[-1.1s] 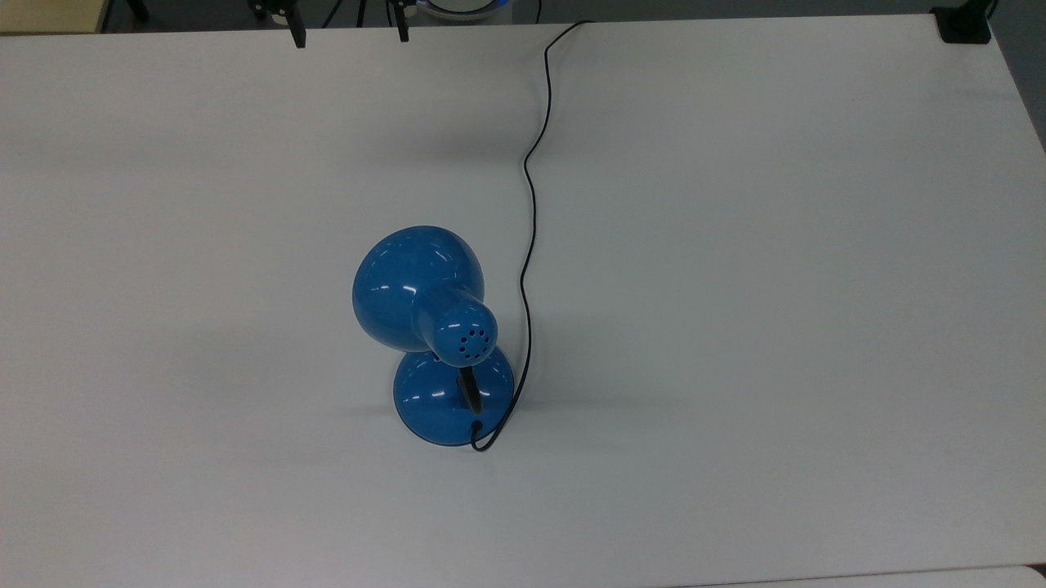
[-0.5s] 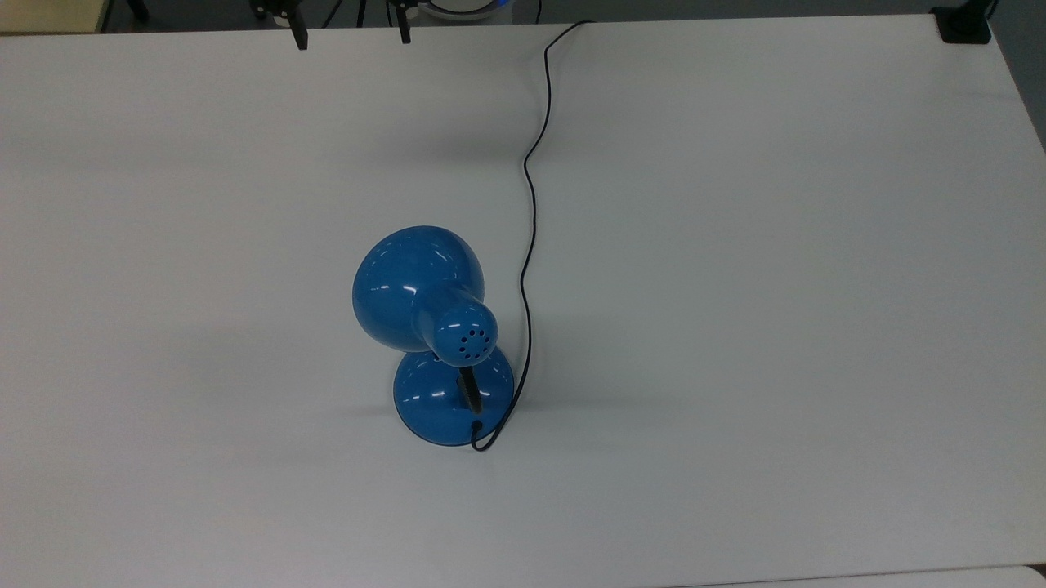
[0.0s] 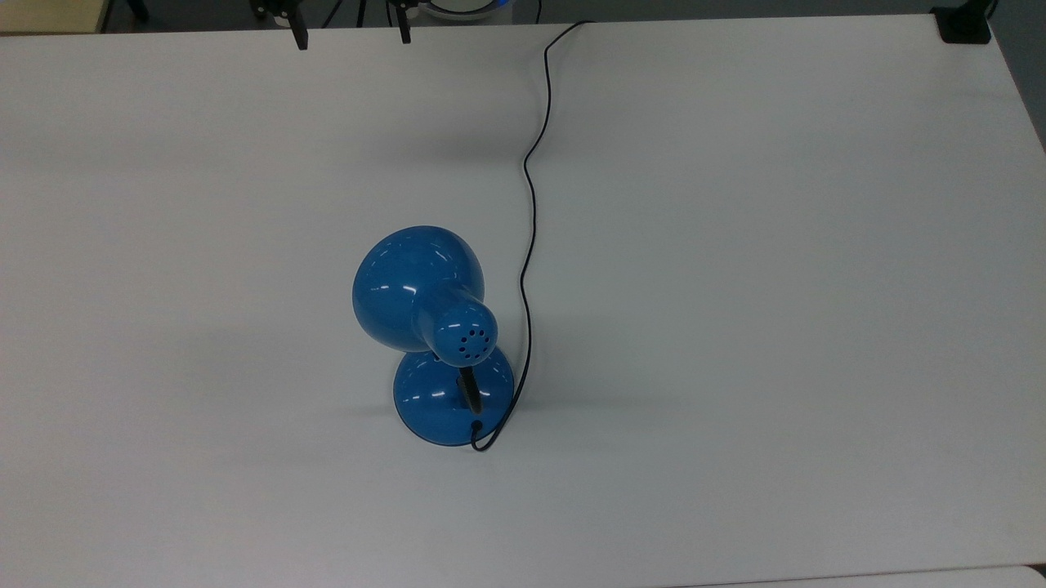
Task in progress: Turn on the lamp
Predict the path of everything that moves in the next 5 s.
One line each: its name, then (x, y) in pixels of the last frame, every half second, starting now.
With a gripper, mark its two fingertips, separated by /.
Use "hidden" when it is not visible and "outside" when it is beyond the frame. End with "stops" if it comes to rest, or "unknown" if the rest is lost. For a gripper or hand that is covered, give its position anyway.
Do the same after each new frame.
black two-finger robot gripper: (302, 47)/(407, 41) (301, 75)/(398, 53) (327, 153)/(388, 136) (369, 255)/(378, 251) (411, 319)/(417, 317) (429, 341)/(435, 340) (438, 354)/(444, 352) (440, 352)/(450, 349) (434, 306)/(457, 298) (401, 189)/(461, 166) (346, 101)/(441, 83)

